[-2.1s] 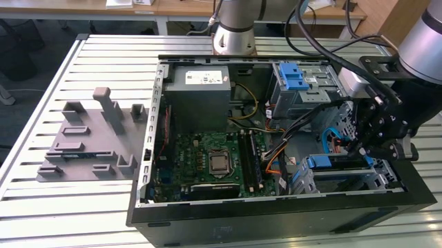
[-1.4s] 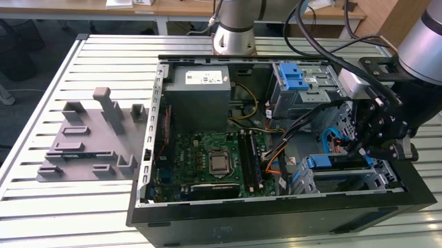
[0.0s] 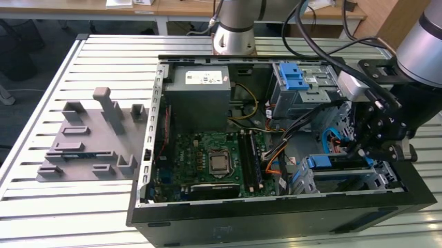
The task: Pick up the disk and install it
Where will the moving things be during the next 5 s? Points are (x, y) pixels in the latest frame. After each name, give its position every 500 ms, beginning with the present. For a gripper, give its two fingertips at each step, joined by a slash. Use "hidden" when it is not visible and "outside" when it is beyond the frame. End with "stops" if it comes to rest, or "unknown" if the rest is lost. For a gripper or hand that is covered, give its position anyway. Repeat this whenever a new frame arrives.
black robot gripper: (349, 156)/(345, 150) (348, 157)/(345, 151) (349, 156)/(346, 150) (351, 155)/(347, 149) (351, 154)/(348, 148) (352, 154)/(348, 147) (352, 153)/(348, 147) (353, 152)/(349, 146) (354, 150)/(351, 144) (356, 149)/(352, 143) (357, 147)/(354, 141)

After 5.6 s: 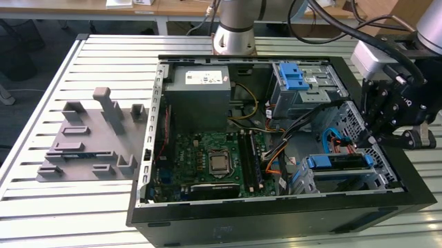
black robot gripper: (359, 145)/(356, 139) (355, 145)/(351, 139) (352, 144)/(348, 138) (349, 143)/(346, 136) (348, 142)/(344, 136) (346, 141)/(342, 135) (344, 140)/(340, 134) (343, 141)/(339, 135) (342, 143)/(338, 137) stops

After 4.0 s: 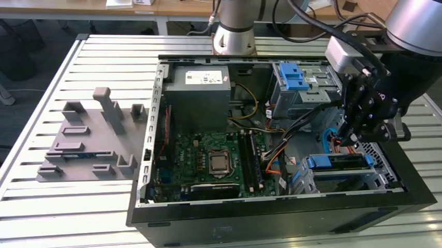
black robot gripper: (342, 143)/(338, 137) (341, 145)/(338, 138) (340, 146)/(337, 139) (340, 146)/(336, 140) (339, 147)/(336, 140) (339, 147)/(335, 141) (338, 148)/(335, 141) (338, 149)/(335, 142) (338, 150)/(335, 144) stops

